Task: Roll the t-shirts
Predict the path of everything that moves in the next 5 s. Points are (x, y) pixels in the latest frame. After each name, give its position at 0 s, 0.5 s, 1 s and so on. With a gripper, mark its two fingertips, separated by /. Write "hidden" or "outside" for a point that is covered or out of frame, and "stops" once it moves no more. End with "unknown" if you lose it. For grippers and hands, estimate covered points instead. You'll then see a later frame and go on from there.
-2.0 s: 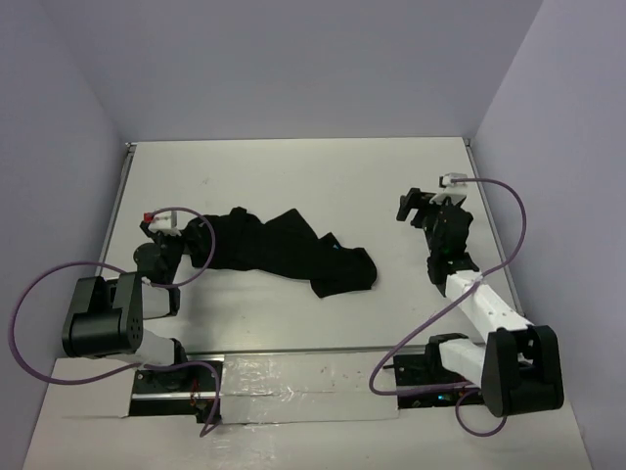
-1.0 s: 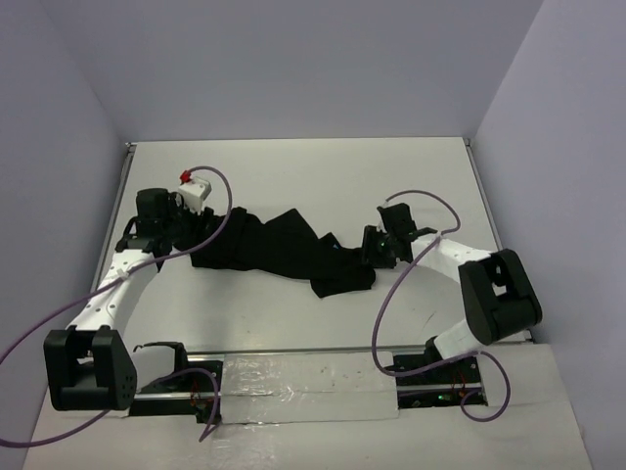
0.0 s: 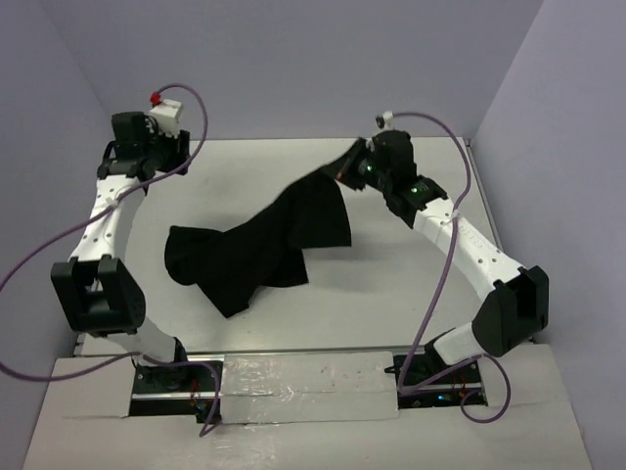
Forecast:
black t-shirt: (262, 245) (276, 249) (276, 245) (293, 209) (305, 156) (304, 146) (300, 116) (314, 126) (318, 210) (317, 219) (318, 219)
robot's left gripper: (173, 155)/(192, 160) (252, 271)/(257, 288) (244, 290)/(250, 308) (219, 216)/(219, 216) (186, 84)/(186, 84) (189, 97)/(189, 97) (187, 60)/(187, 60) (199, 129)/(199, 129) (213, 244)/(215, 265) (216, 257)/(219, 279) (219, 252)/(220, 265)
robot's right gripper: (323, 168)/(323, 168) (372, 209)/(372, 209) (374, 214)/(374, 214) (386, 199)/(386, 199) (417, 88)/(417, 88) (410, 105)/(410, 105) (392, 70)/(392, 70) (402, 141)/(402, 141) (390, 232)/(390, 232) (396, 224)/(415, 236) (409, 252)/(428, 266)

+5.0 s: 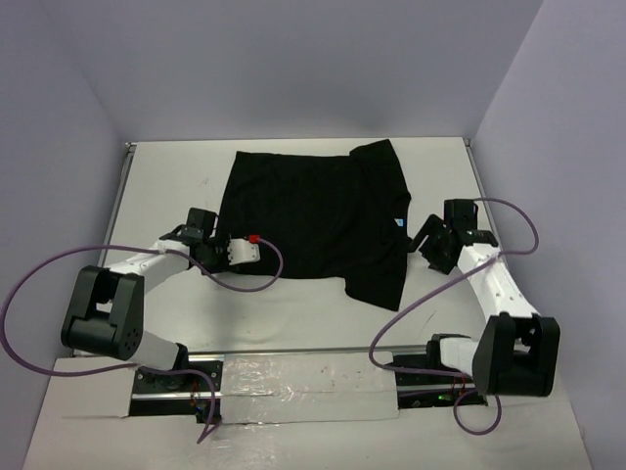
black t-shirt: (318, 219) (317, 210) (315, 198) (319, 112) (320, 103) (312, 193) (308, 236) (306, 227) (305, 222) stops
robot's left gripper: (218, 251)/(220, 266) (220, 261)/(220, 261) (219, 228)/(219, 228) (189, 42)/(189, 42) (197, 85)/(197, 85) (204, 233)/(204, 233) (201, 280)/(201, 280) (208, 244)/(208, 244) (205, 241)/(205, 241) (205, 230)/(205, 230) (206, 228)/(206, 228)
robot's right gripper: (410, 250)/(429, 265) (380, 290)/(398, 302) (387, 261)/(387, 261) (418, 61)/(418, 61) (431, 70)/(431, 70) (397, 242)/(397, 242) (394, 280)/(394, 280) (391, 245)/(391, 245) (386, 218)/(386, 218) (385, 204)/(385, 204) (381, 206)/(381, 206)

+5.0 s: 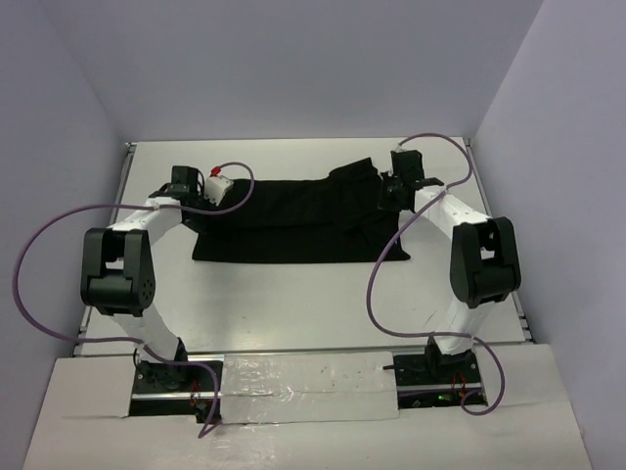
black t-shirt: (303, 218) (303, 217) (303, 217) (303, 222) (302, 228) (301, 243) (300, 256) stops
robot's left gripper: (206, 228)/(206, 228) (207, 227)/(208, 227) (185, 204)/(203, 209) (192, 237)/(210, 238) (205, 248)/(205, 248) (185, 284)/(199, 286) (179, 238)/(193, 241) (197, 251)/(207, 254) (197, 252)/(206, 255) (185, 226)/(197, 227) (193, 215)/(208, 213)
robot's right gripper: (381, 206)/(381, 206) (377, 205)/(385, 206) (384, 203)/(401, 206) (398, 247)/(413, 257) (402, 258)/(402, 258) (402, 285)/(416, 297) (386, 245)/(386, 245) (350, 269)/(350, 269) (337, 225)/(337, 225) (353, 176)/(362, 178) (360, 183)/(373, 189)

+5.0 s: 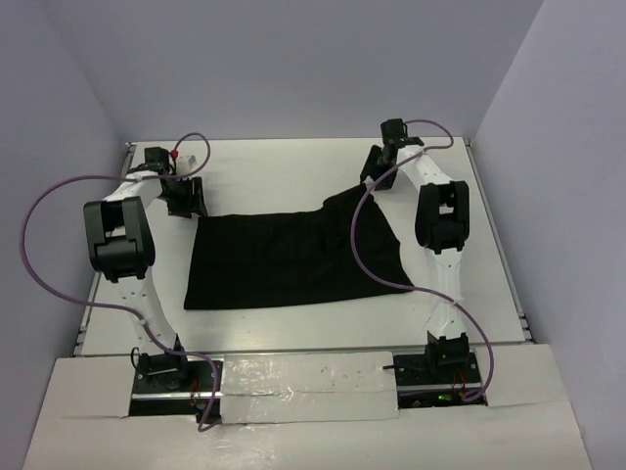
black t-shirt: (300, 256) (300, 256) (299, 259) (295, 269) (292, 279) (290, 281) stops
robot's left gripper: (193, 216)/(207, 215) (204, 217)/(209, 217) (201, 213)/(201, 213) (196, 245)/(196, 245) (196, 277)/(196, 277) (194, 287)/(194, 287) (193, 283)/(193, 283) (191, 279)/(191, 279) (191, 278)/(191, 278) (190, 278)/(190, 278) (190, 270)/(190, 270)
robot's right gripper: (361, 182)/(374, 188) (358, 190)/(360, 191) (372, 200)/(372, 200) (390, 247)/(390, 247) (385, 278)/(385, 278) (382, 279)/(395, 284) (341, 257)/(349, 257) (331, 287)/(332, 287) (328, 290)/(330, 290) (362, 274)/(379, 278) (361, 298)/(378, 305)

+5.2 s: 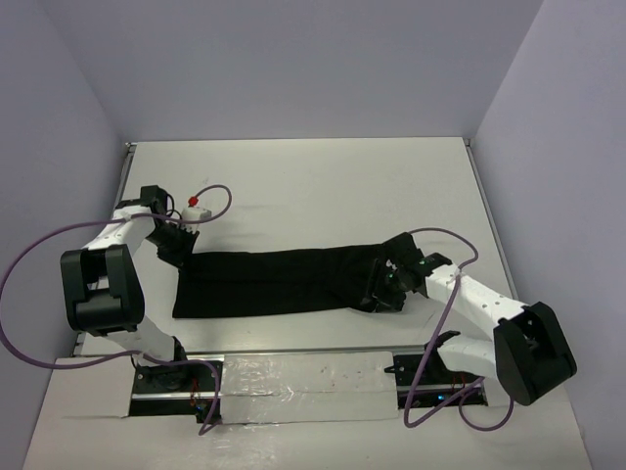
black t-shirt: (287, 282) (287, 280) (288, 268) (291, 261) (290, 267) (288, 272) (287, 272) (287, 273) (286, 273) (285, 273) (286, 263)
robot's left gripper: (190, 271)/(190, 271) (190, 270)/(190, 270) (191, 225)/(191, 225) (193, 218)/(193, 218) (194, 264)/(194, 264) (190, 268)/(190, 268) (185, 264)/(193, 271) (182, 230)/(192, 235) (179, 253)/(190, 257) (175, 239)/(188, 244) (178, 244)/(191, 248)
robot's right gripper: (360, 302)/(375, 309) (367, 294)/(367, 294) (370, 211)/(370, 211) (374, 198)/(374, 198) (376, 273)/(376, 273) (376, 278)/(376, 278) (372, 265)/(384, 267) (364, 258)/(364, 258) (371, 269)/(375, 271) (389, 288)/(404, 298) (386, 268)/(386, 268)

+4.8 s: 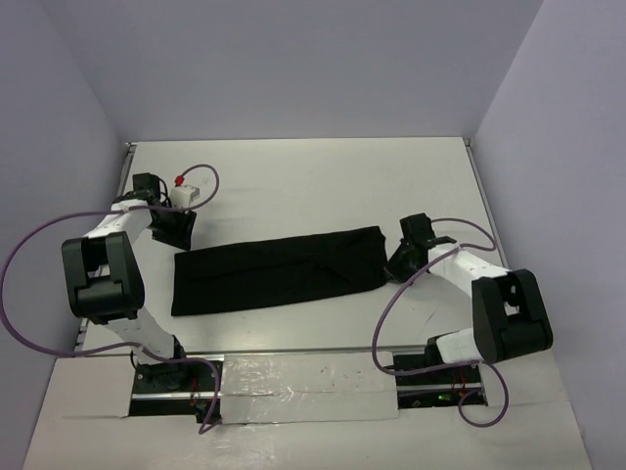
black t-shirt: (282, 271) (293, 249) (300, 234) (299, 233) (299, 233) (299, 233) (299, 233) (299, 233) (303, 237) (311, 245) (319, 252)
robot's left gripper: (177, 243)/(190, 247) (178, 243)/(190, 247) (213, 266)/(223, 275) (232, 268)/(239, 278) (222, 264)/(231, 272) (215, 244)/(226, 251) (212, 243)/(224, 250) (211, 248)/(223, 255) (218, 269)/(224, 283) (261, 306)/(251, 327) (287, 334)/(272, 348)
robot's right gripper: (385, 279)/(385, 279) (380, 202)/(380, 202) (365, 166)/(372, 171) (384, 165)/(398, 174) (324, 258)/(338, 265) (283, 309)/(299, 314) (268, 313)/(283, 318) (272, 309)/(284, 314) (303, 320)/(303, 320) (340, 344)/(340, 344) (346, 342)/(346, 342)

